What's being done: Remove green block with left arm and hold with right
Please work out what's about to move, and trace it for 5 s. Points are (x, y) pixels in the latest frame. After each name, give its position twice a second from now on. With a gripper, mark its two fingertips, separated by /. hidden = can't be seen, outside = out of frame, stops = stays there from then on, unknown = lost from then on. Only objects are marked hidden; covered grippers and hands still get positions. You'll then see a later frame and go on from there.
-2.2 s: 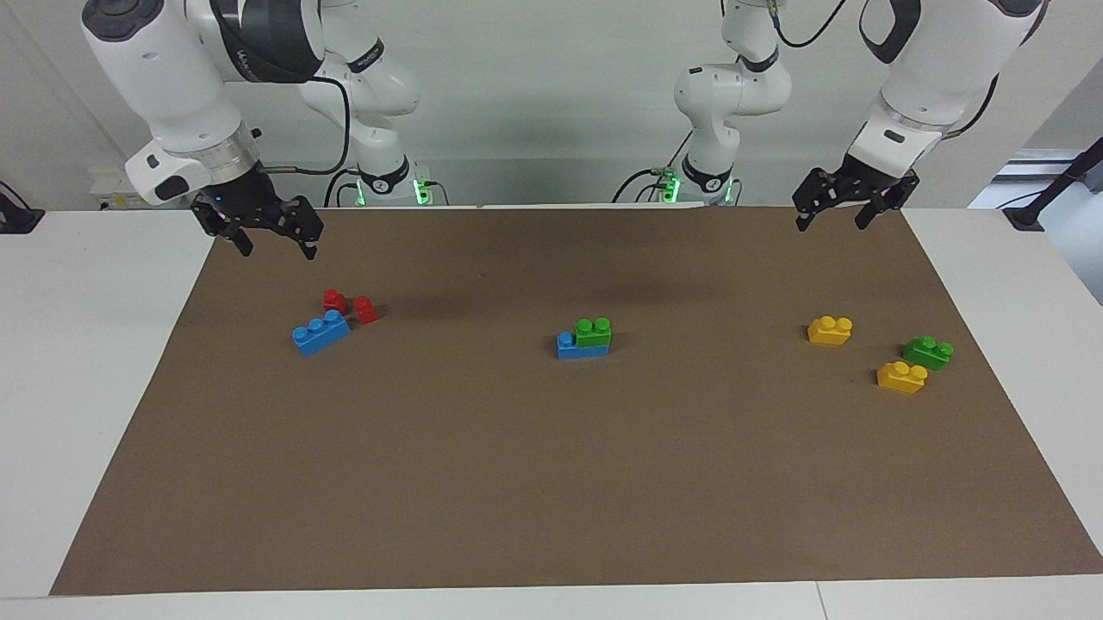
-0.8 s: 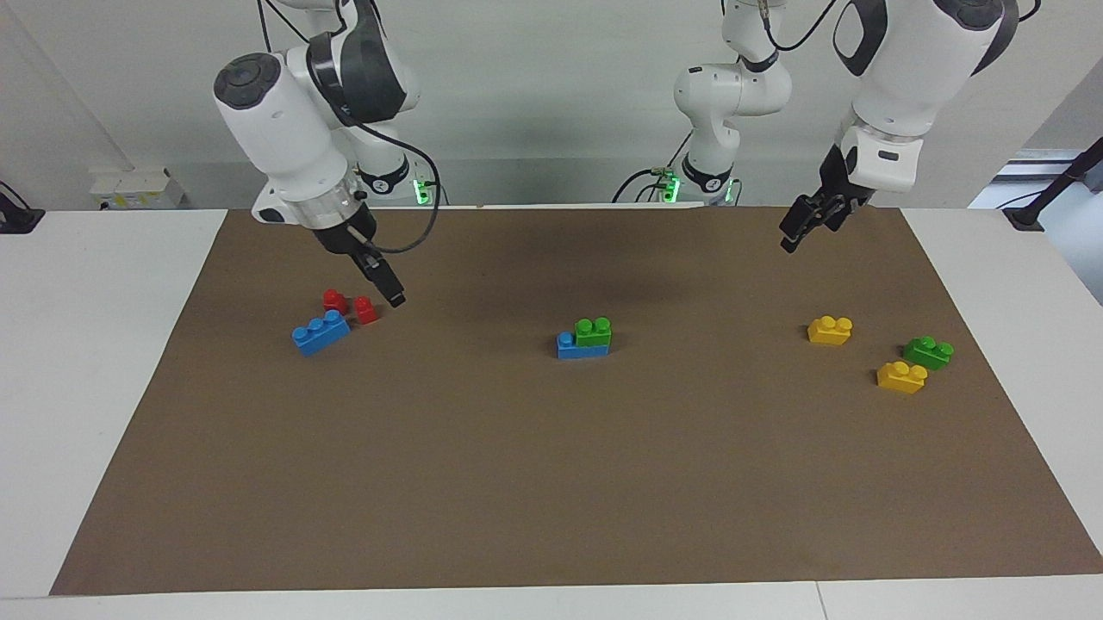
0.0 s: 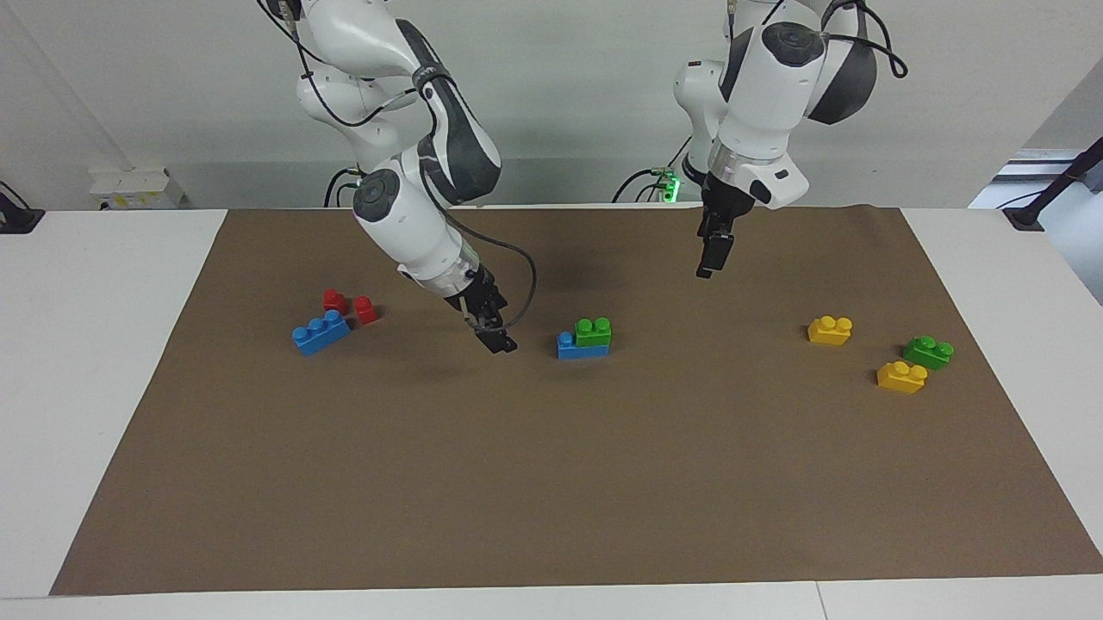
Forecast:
green block: (593, 332) (593, 332) (593, 332) (593, 333) (592, 334) (591, 335) (591, 337) (594, 337) (617, 323) (693, 306) (774, 309)
long blue block: (582, 346) (582, 346) (582, 346) (582, 346) (582, 348) (582, 348) (582, 350) (582, 351) (583, 352) (499, 363) (386, 373)
robot's left gripper: (705, 276)/(705, 239) (654, 301)/(640, 263) (621, 321)/(603, 285) (619, 332)/(599, 297) (615, 339)/(596, 304) (612, 353)/(591, 319) (598, 349)/(590, 333) (596, 348)/(589, 334) (630, 326)/(624, 313) (707, 308)/(702, 293) (797, 308)/(793, 293)
robot's right gripper: (503, 309)/(511, 348) (542, 322)/(548, 360) (554, 330)/(559, 367) (565, 334)/(568, 366) (569, 345)/(570, 359) (569, 345)/(570, 359) (567, 350)/(569, 363) (567, 350)/(568, 363) (569, 350)/(570, 363) (479, 370)/(483, 385) (331, 374)/(332, 388)

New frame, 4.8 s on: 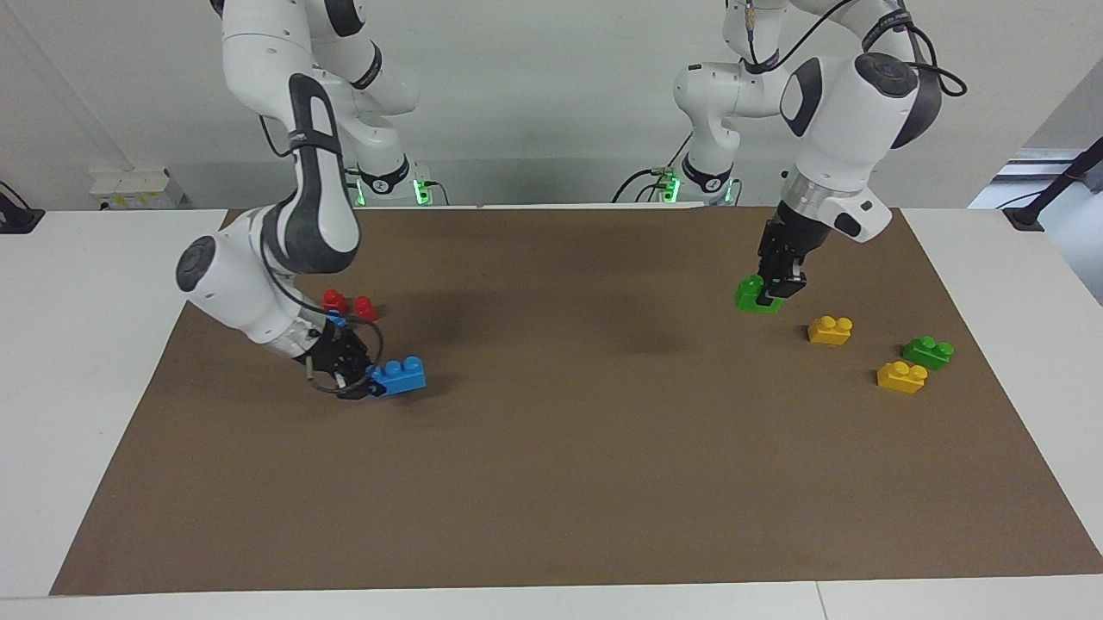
green block: (758, 296) (792, 325) (824, 354) (821, 383) (820, 398) stops
long blue block: (398, 375) (371, 371) (345, 367) (355, 367) stops
robot's left gripper: (765, 303)/(761, 289) (815, 321)/(812, 306) (832, 364)/(830, 349) (828, 395)/(826, 379) (827, 408)/(825, 392) (829, 417)/(830, 379) (846, 405)/(857, 370) (850, 315)/(885, 293) (847, 248)/(895, 236) (835, 241)/(884, 231) (825, 222)/(877, 213)
robot's right gripper: (378, 377)/(380, 392) (321, 368)/(320, 383) (333, 367)/(333, 381) (341, 367)/(342, 383) (336, 359)/(338, 396) (298, 323)/(322, 353) (247, 259)/(297, 269) (244, 248)/(302, 252) (229, 250)/(290, 252) stops

